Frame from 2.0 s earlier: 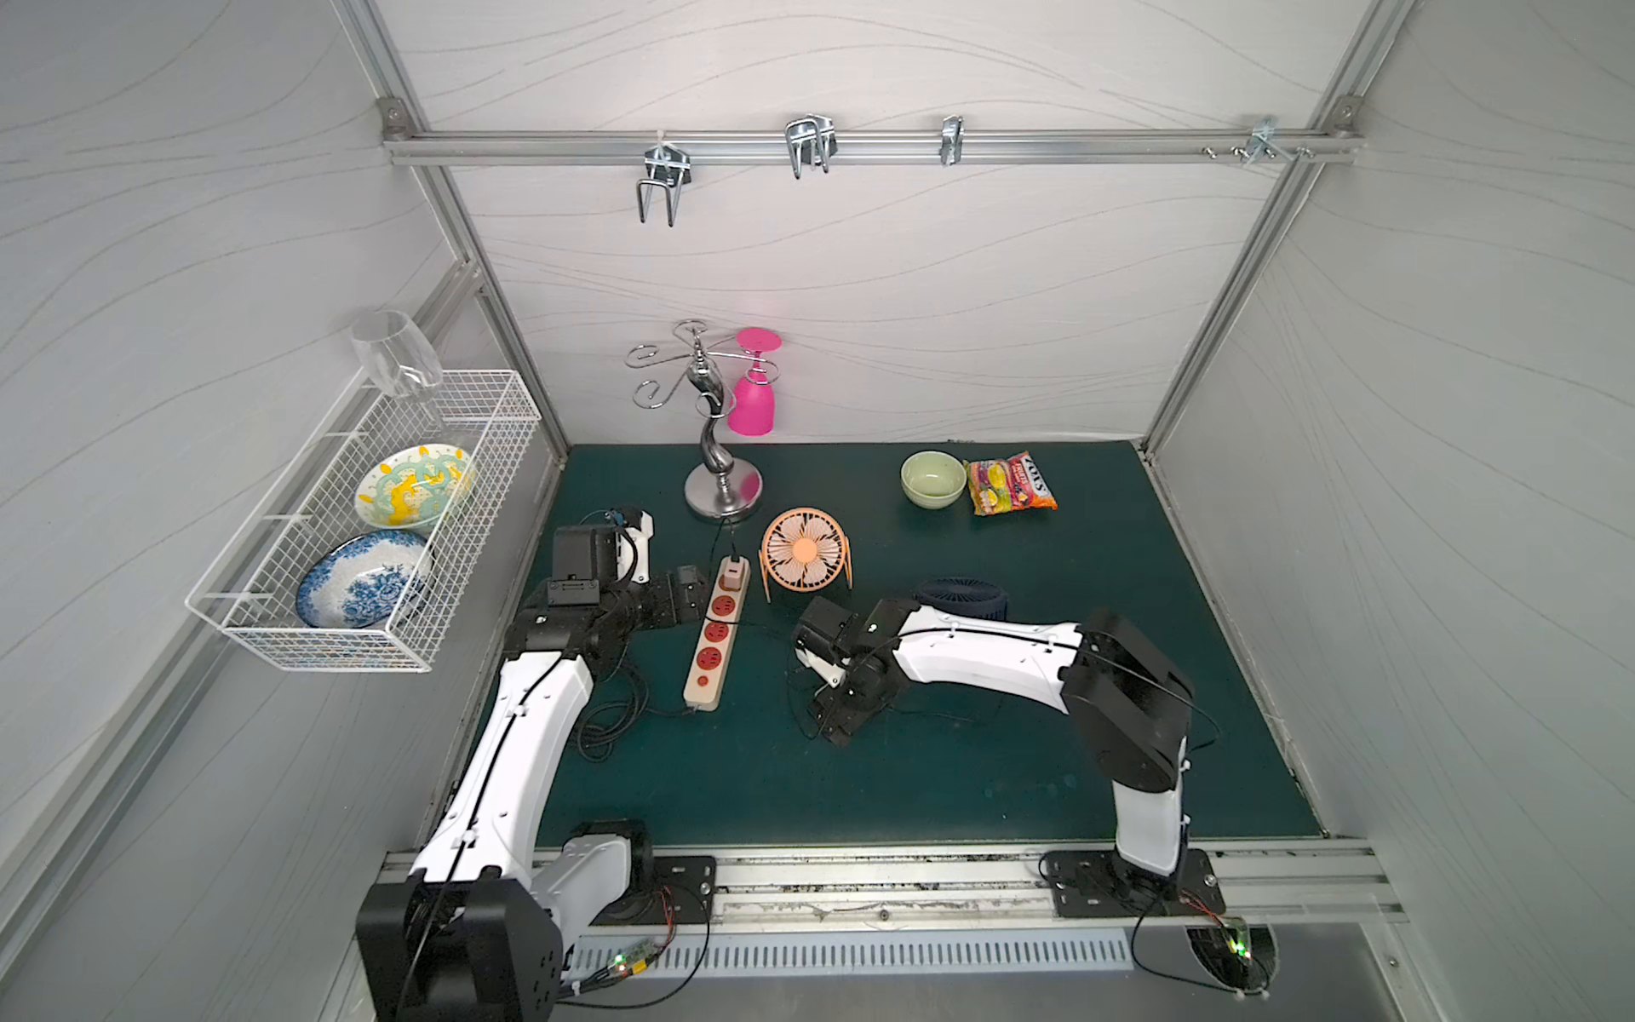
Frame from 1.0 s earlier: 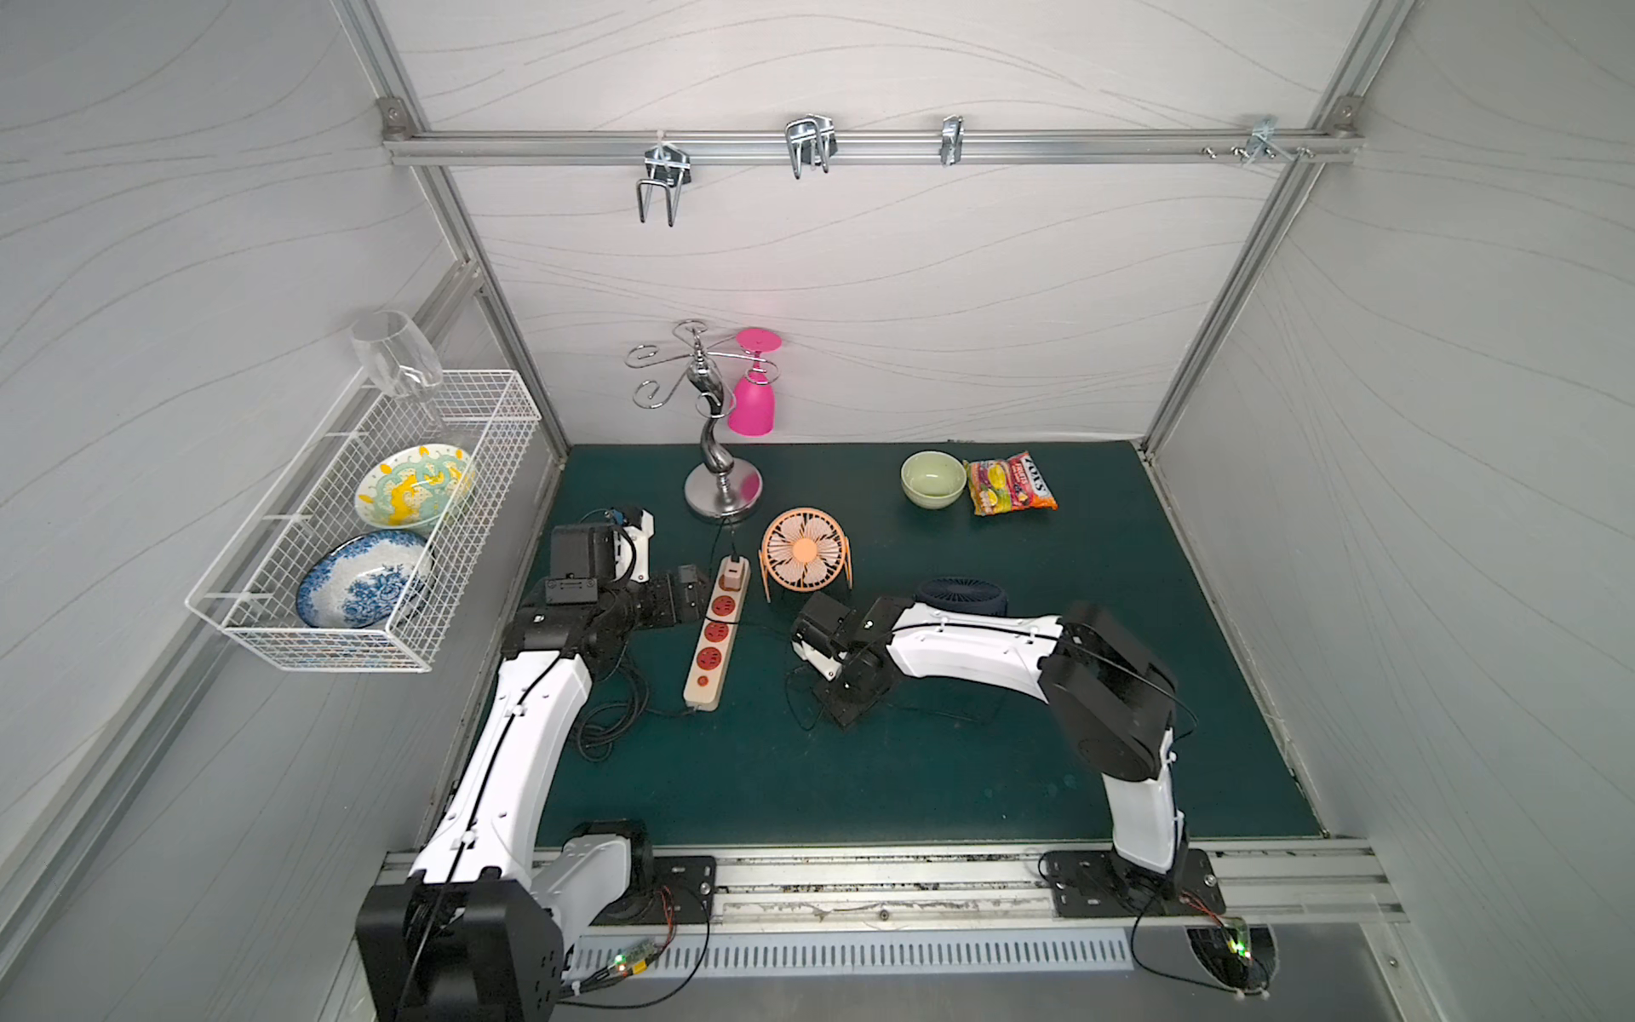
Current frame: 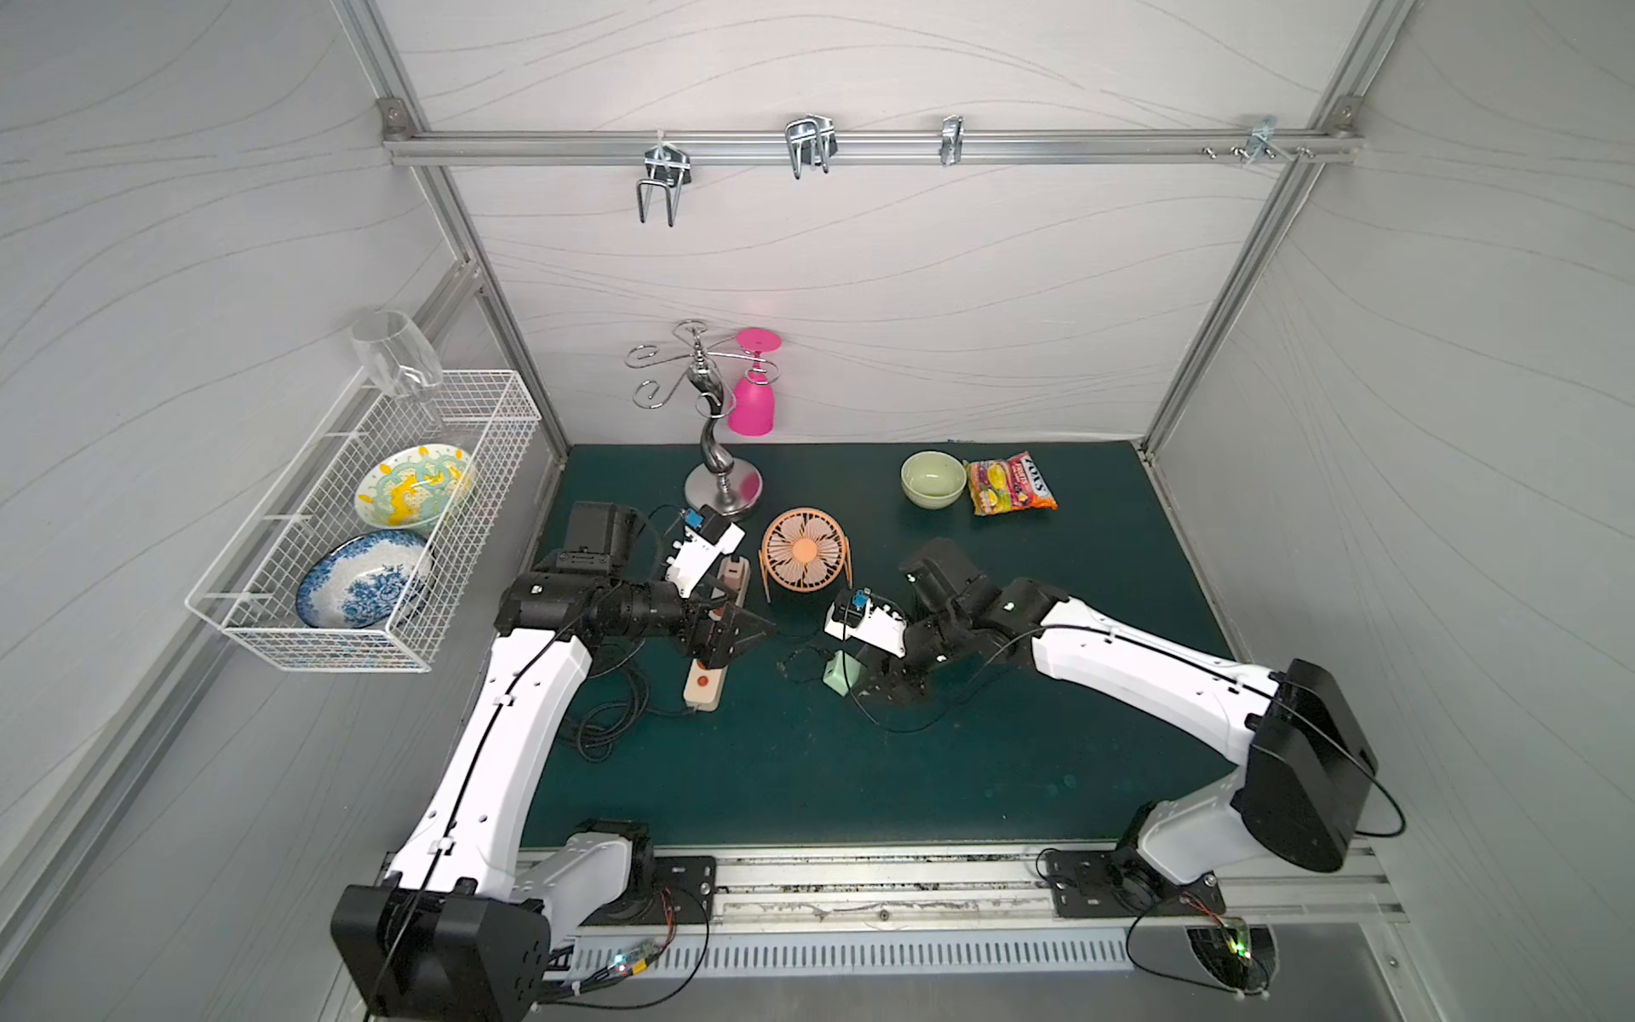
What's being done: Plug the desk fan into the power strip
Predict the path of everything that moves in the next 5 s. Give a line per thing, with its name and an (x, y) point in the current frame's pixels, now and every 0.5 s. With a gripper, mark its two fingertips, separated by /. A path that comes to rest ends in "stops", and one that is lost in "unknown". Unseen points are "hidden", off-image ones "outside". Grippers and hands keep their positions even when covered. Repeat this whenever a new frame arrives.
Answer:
light green plug adapter: (843, 672) (829, 666) (817, 656) (811, 648) (810, 644) (810, 644) (796, 640) (786, 635) (765, 606) (742, 591) (722, 616)
left gripper: (761, 646)/(772, 621) (779, 667)/(792, 641) (790, 676)/(803, 644) (802, 671)/(811, 638) (809, 661)/(814, 636) (810, 659)/(815, 636) (797, 655)/(805, 632) (788, 650)/(796, 627) (766, 621)/(775, 599) (741, 607)/(752, 586) (717, 633)/(730, 611)
right gripper: (853, 687)/(851, 667) (841, 681)/(841, 661) (830, 674)/(830, 653) (826, 666)/(824, 645) (825, 668)/(823, 642) (829, 671)/(825, 637) (863, 690)/(870, 651) (865, 683)/(871, 650) (845, 698)/(849, 667) (825, 720)/(828, 688) (810, 742)/(813, 704)

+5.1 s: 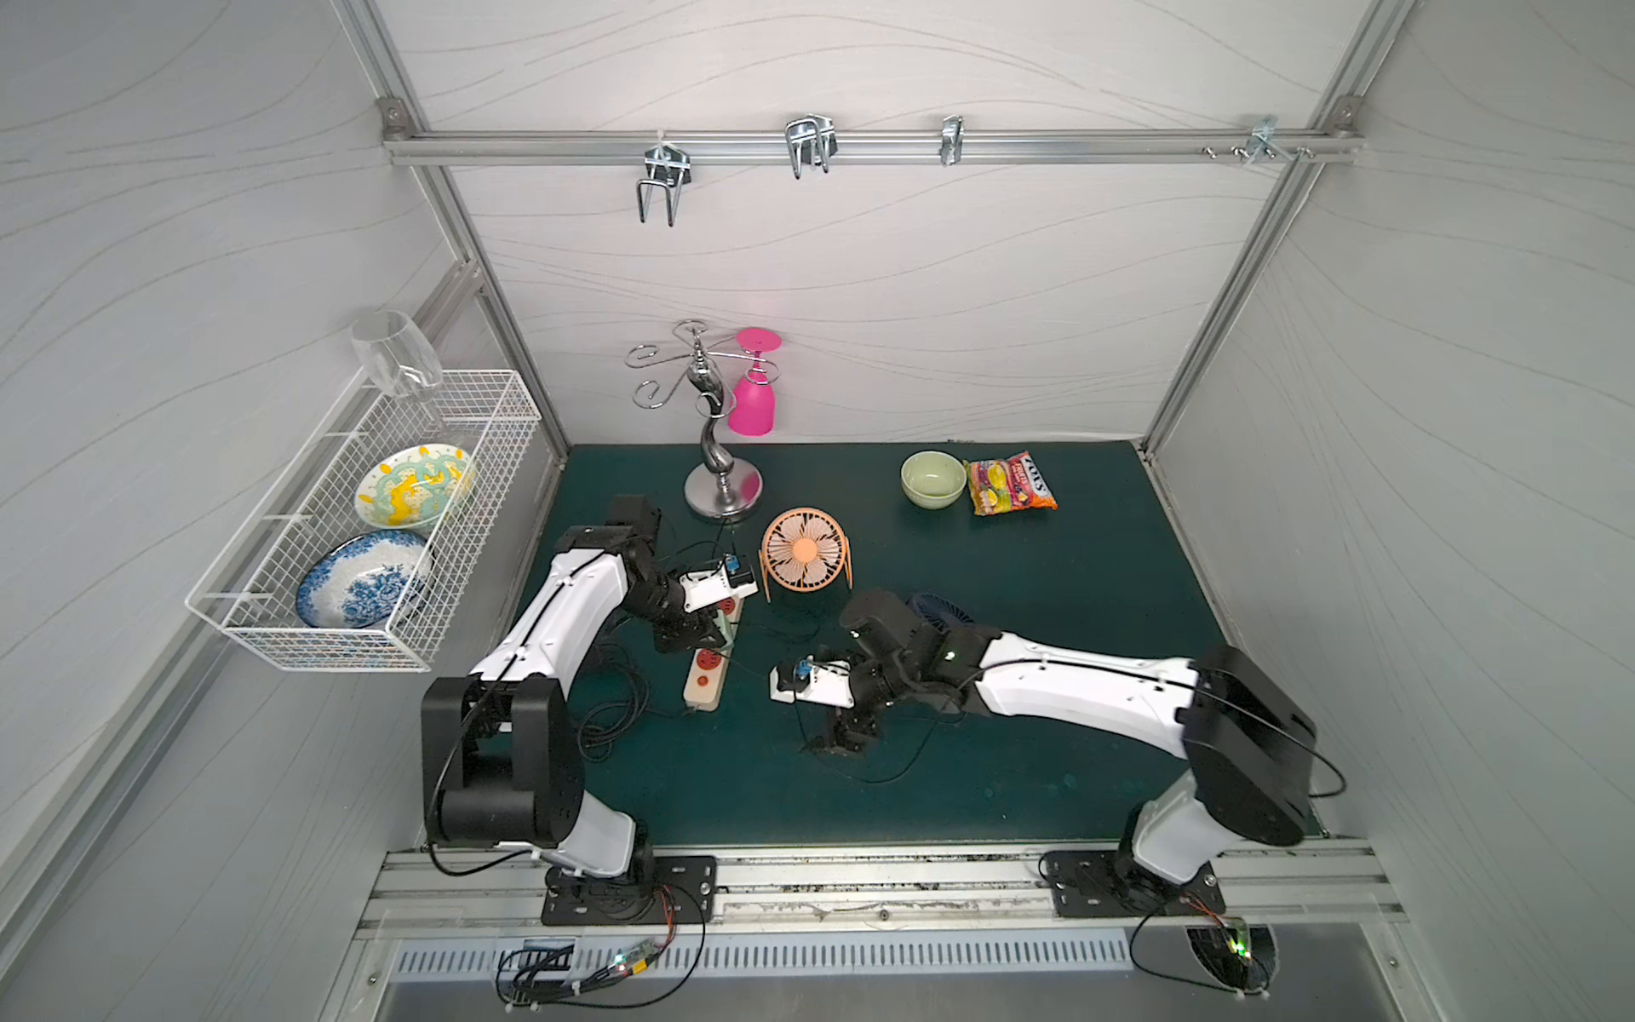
right gripper: (807, 746)/(810, 708) (910, 695)/(928, 674) (1007, 672)/(1029, 675) (1017, 661)/(1040, 687) stops

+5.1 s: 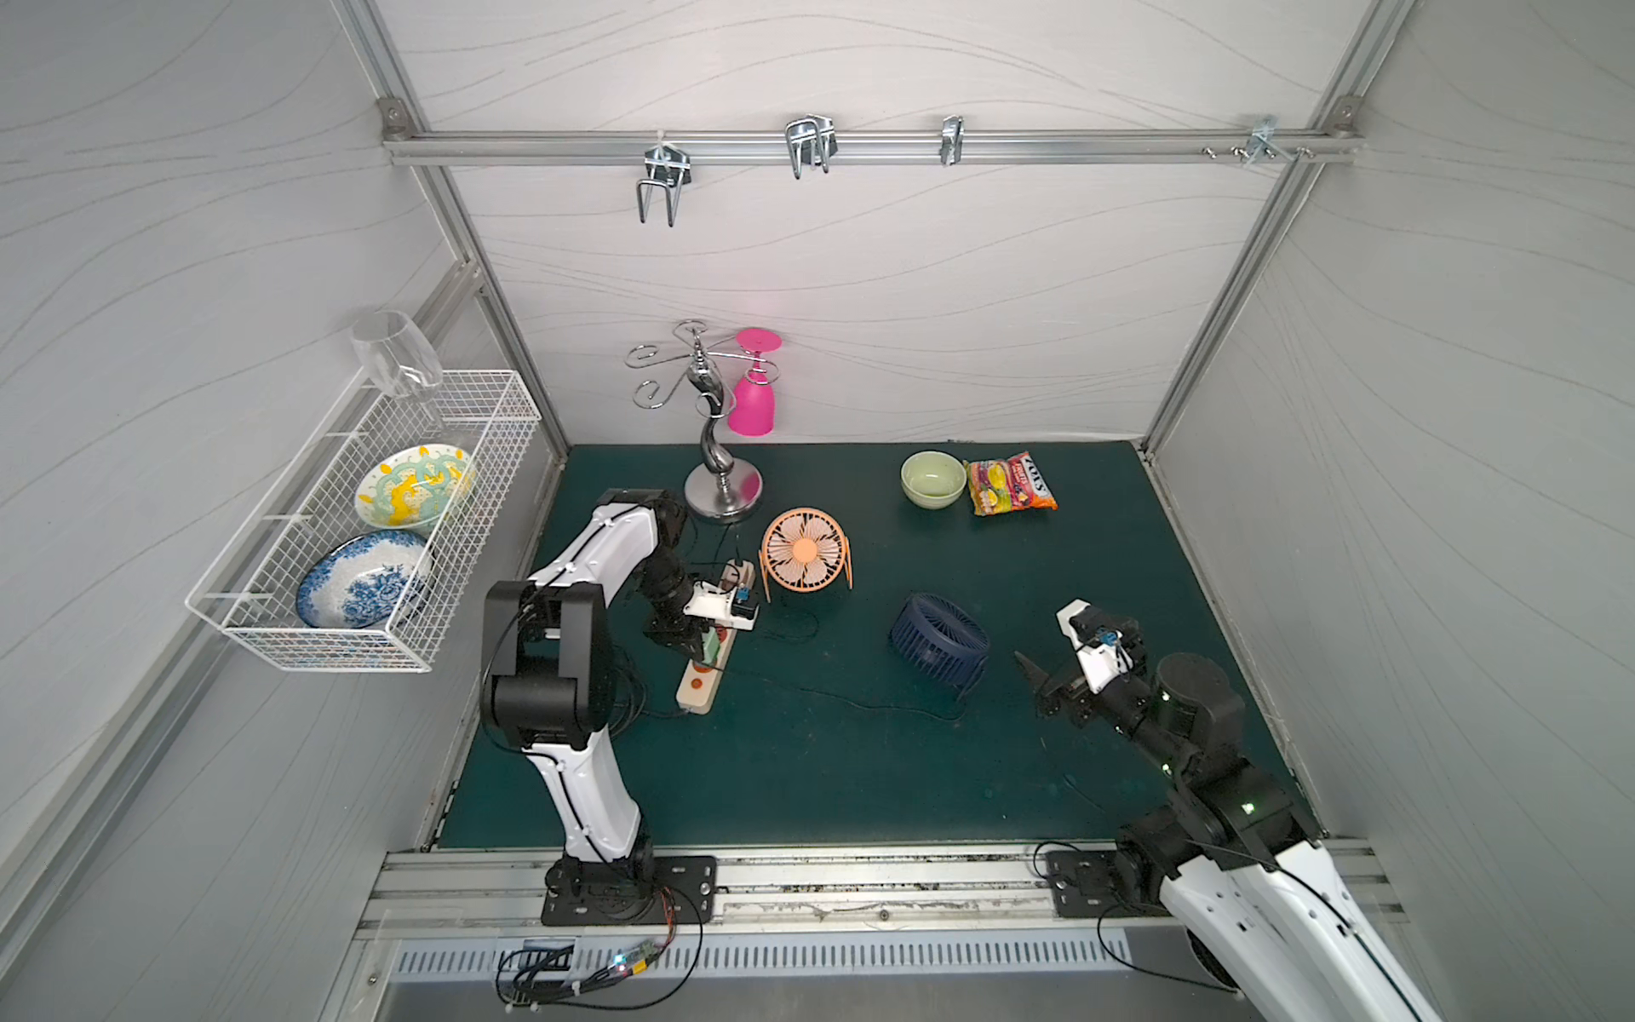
left gripper: (700, 659)/(715, 636) (700, 664)/(715, 641) (700, 667)/(715, 644) (695, 665)/(716, 637) (692, 658)/(720, 627) (701, 642)/(729, 613) (683, 597)/(699, 556) (689, 594)/(689, 555) (697, 608)/(694, 575) (703, 616)/(700, 584) (705, 618)/(700, 588)
right gripper: (1014, 652)/(1040, 687) (1014, 652)/(1040, 687) (1014, 652)/(1040, 687) (1016, 652)/(1041, 688) (1020, 651)/(1043, 690) (1022, 649)/(1045, 690) (1029, 634)/(1046, 680) (1064, 574)/(1068, 620) (1093, 562)/(1085, 594) (1079, 579)/(1072, 606) (1065, 582)/(1059, 608)

